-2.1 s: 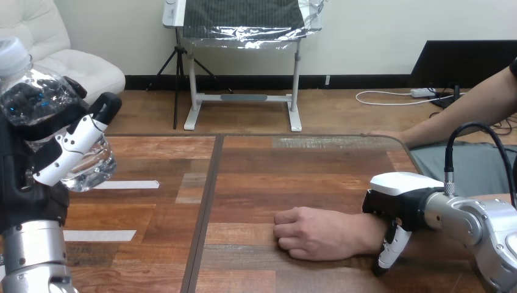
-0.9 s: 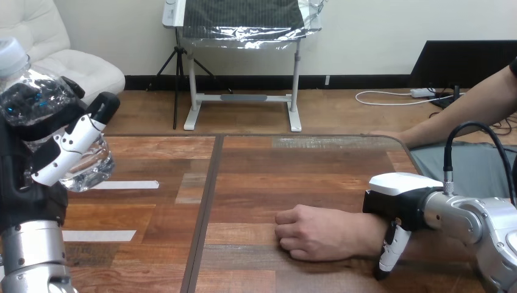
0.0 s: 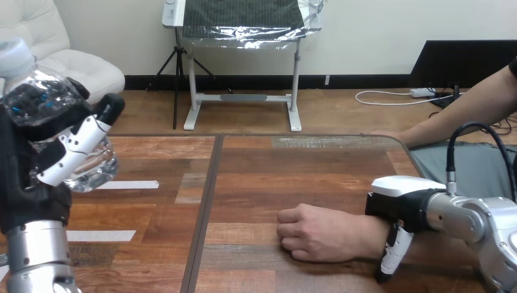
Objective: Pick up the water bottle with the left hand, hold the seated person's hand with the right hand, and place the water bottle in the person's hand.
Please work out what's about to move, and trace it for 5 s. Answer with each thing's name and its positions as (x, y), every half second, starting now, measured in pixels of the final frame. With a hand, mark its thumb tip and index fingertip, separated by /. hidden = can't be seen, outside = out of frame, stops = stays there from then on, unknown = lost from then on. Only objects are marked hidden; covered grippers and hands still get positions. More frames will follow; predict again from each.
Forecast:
clear water bottle with white cap: (56, 121) (85, 127) (114, 133) (142, 138) (165, 138) (170, 130) (171, 124) (173, 117) (184, 108) (197, 102) (212, 100)
left robot hand: (118, 100)/(85, 93) (143, 109)/(112, 101) (167, 118)/(139, 109) (192, 126)/(167, 115) (215, 131)/(191, 118) (220, 123)/(195, 109) (221, 115)/(197, 101) (221, 108)/(200, 96) (227, 94)/(208, 85) (237, 85)/(219, 78) (249, 82)/(232, 75)
right robot hand: (381, 278)/(370, 224) (383, 276)/(372, 222) (384, 274)/(373, 219) (382, 268)/(373, 215) (377, 259)/(370, 208) (368, 248)/(362, 195) (356, 235)/(352, 181) (341, 221)/(338, 167) (325, 213)/(321, 157) (315, 209)/(310, 151) (313, 211)/(307, 152)
human hand on the left: (295, 209)/(278, 217) (293, 205)/(275, 214) (291, 201)/(272, 212) (288, 192)/(264, 207) (285, 177)/(254, 199) (282, 155)/(246, 187) (277, 136)/(235, 178) (267, 118)/(218, 173) (252, 110)/(203, 170) (242, 107)/(199, 166) (243, 107)/(210, 161)

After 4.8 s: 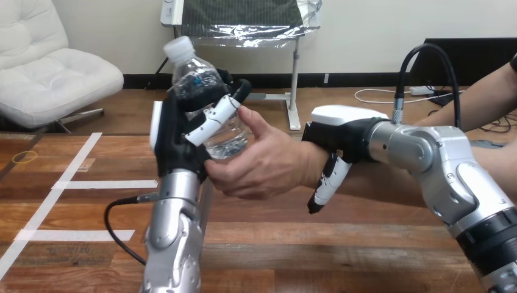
clear water bottle with white cap: (208, 101) (218, 99) (229, 98) (240, 97) (245, 101) (250, 103) (256, 109) (258, 117) (265, 120) (282, 140) (286, 141)
left robot hand: (245, 83)/(228, 76) (254, 81)/(238, 74) (268, 83)/(249, 73) (281, 86)/(261, 73) (286, 93)/(267, 79) (292, 99)/(273, 82) (298, 109)/(280, 87) (293, 115)/(280, 85) (263, 120)/(256, 89) (162, 137)/(205, 118) (131, 144)/(183, 121)
right robot hand: (313, 210)/(307, 151) (314, 214)/(308, 154) (317, 215)/(310, 155) (320, 216)/(313, 156) (322, 218)/(315, 159) (325, 222)/(317, 162) (328, 230)/(320, 167) (330, 232)/(323, 168) (319, 228)/(326, 168) (319, 223)/(330, 169) (342, 202)/(338, 149)
human hand on the left: (240, 108)/(206, 163) (249, 104)/(215, 159) (262, 104)/(223, 153) (275, 104)/(230, 148) (279, 110)/(233, 151) (284, 112)/(236, 155) (290, 122)/(241, 161) (293, 124)/(243, 164) (291, 123)/(247, 160) (307, 141)/(263, 173) (310, 142)/(266, 175)

